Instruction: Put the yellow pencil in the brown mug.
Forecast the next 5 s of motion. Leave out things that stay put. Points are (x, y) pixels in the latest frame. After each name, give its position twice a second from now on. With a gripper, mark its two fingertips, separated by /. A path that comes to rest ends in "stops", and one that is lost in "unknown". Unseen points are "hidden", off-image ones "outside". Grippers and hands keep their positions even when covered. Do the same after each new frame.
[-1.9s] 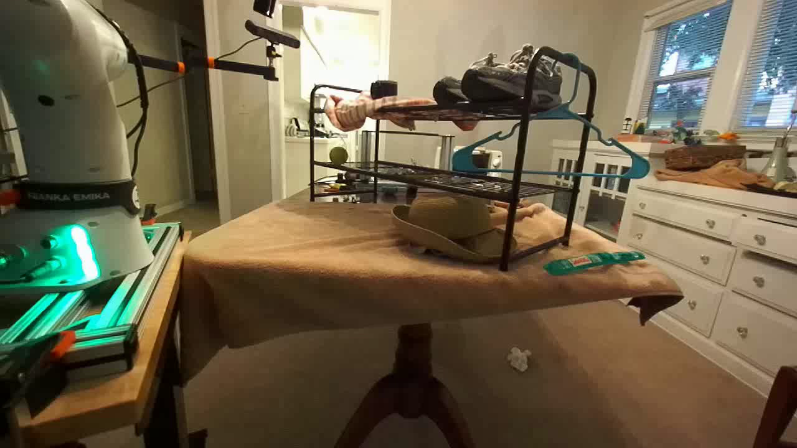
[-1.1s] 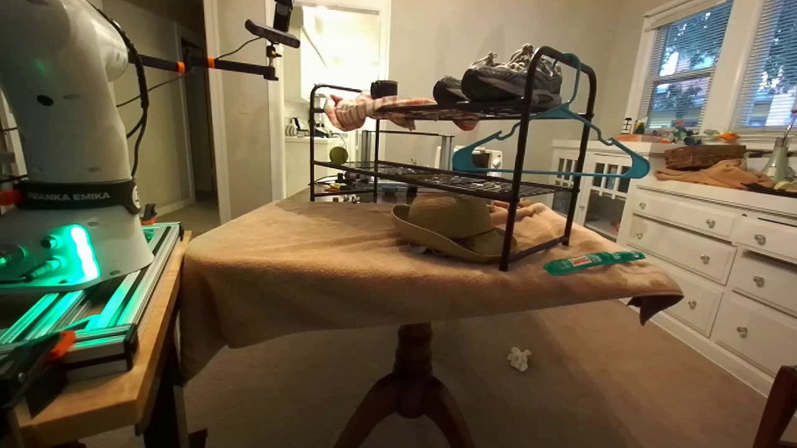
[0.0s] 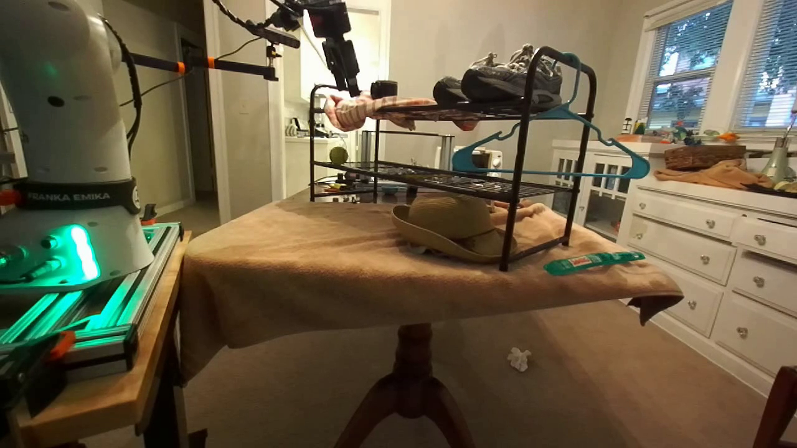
gripper: (356, 97)/(343, 93) (371, 112)/(355, 108) (371, 112)/(355, 108) (385, 132)/(369, 128) (393, 161)/(376, 156) (402, 163)/(384, 159) (408, 165)/(388, 163) (414, 168)/(394, 166) (417, 170)/(397, 168) (417, 174)/(401, 172) (414, 178)/(403, 176)

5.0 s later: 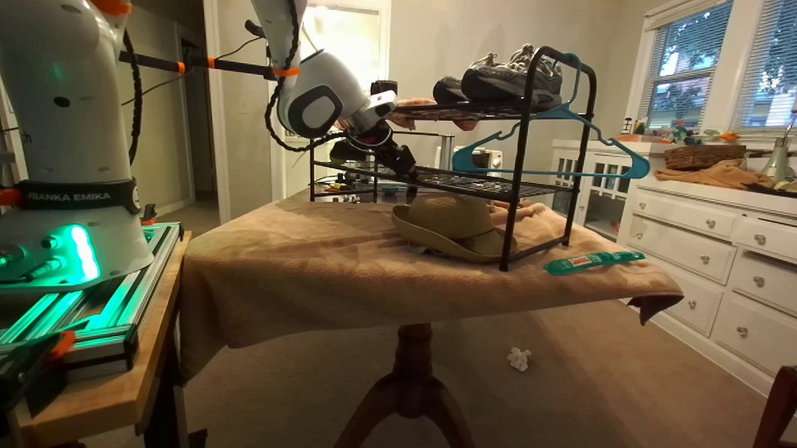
yellow pencil: (431, 175) (431, 175) (431, 175) (432, 169) (427, 156) (407, 149) (380, 143) (345, 118) (317, 68) (320, 38) (345, 44)
gripper: (414, 178)/(403, 176) (412, 178)/(403, 177) (407, 178)/(405, 177) (408, 175)/(406, 175) (412, 154)/(410, 154) (384, 145)/(383, 145) (357, 138)/(355, 137) (332, 109)/(330, 108) (293, 48)/(292, 45) (299, 12)/(299, 9) (331, 23)/(332, 19)

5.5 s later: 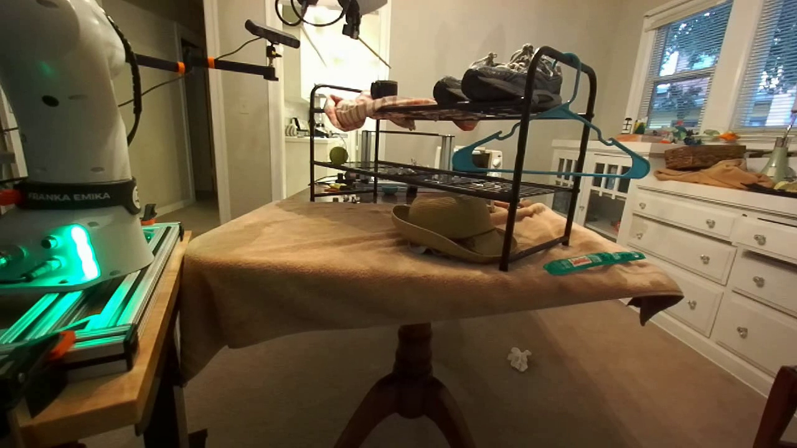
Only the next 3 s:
yellow pencil: (372, 51) (375, 60) (376, 67) (375, 72) stops
gripper: (353, 40)/(354, 37) (358, 47)/(359, 44) (359, 50)/(360, 48) (359, 55)/(361, 53) (361, 62)/(363, 60) (359, 65)/(367, 53) (350, 58)/(359, 36)

